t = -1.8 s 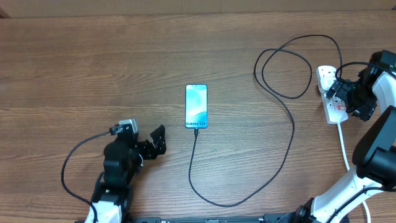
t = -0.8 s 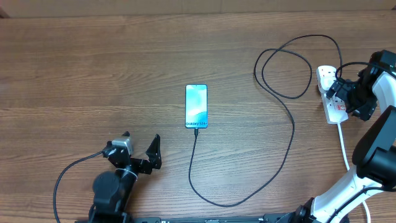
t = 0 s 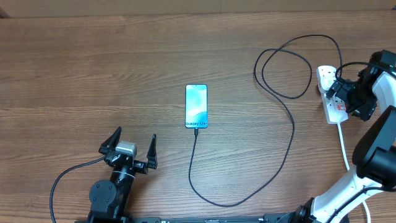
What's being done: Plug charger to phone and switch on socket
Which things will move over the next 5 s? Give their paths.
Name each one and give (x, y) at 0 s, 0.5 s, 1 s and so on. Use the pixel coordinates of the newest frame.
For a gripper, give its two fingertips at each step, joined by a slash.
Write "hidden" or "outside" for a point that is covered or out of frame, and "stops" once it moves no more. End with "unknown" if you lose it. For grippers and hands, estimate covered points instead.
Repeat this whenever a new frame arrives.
robot's right gripper: (329, 96)/(353, 113) (329, 96)/(353, 113) (329, 96)/(353, 113) (329, 96)/(353, 113) (329, 96)/(353, 113) (329, 96)/(353, 113) (329, 96)/(353, 113) (329, 96)/(353, 113) (329, 96)/(353, 113) (335, 90)/(360, 107) (339, 85)/(365, 102)

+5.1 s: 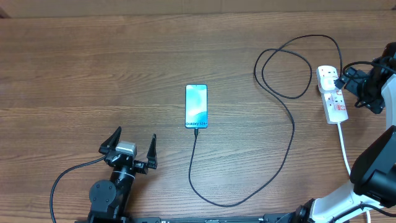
robot's right gripper: (339, 85)/(365, 102) (343, 78)/(370, 96) (322, 67)/(351, 80) (310, 60)/(342, 70) (316, 56)/(349, 67) (316, 60)/(350, 71) (308, 78)/(340, 89) (314, 77)/(348, 88) (314, 78)/(348, 89) (305, 51)/(339, 57) (278, 60)/(310, 56)

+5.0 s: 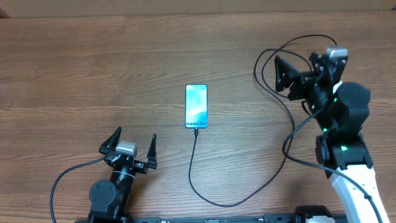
robot's right gripper: (278, 60)/(310, 56) (279, 87)/(312, 79) (276, 113)/(308, 105) (272, 130)/(301, 123) stops

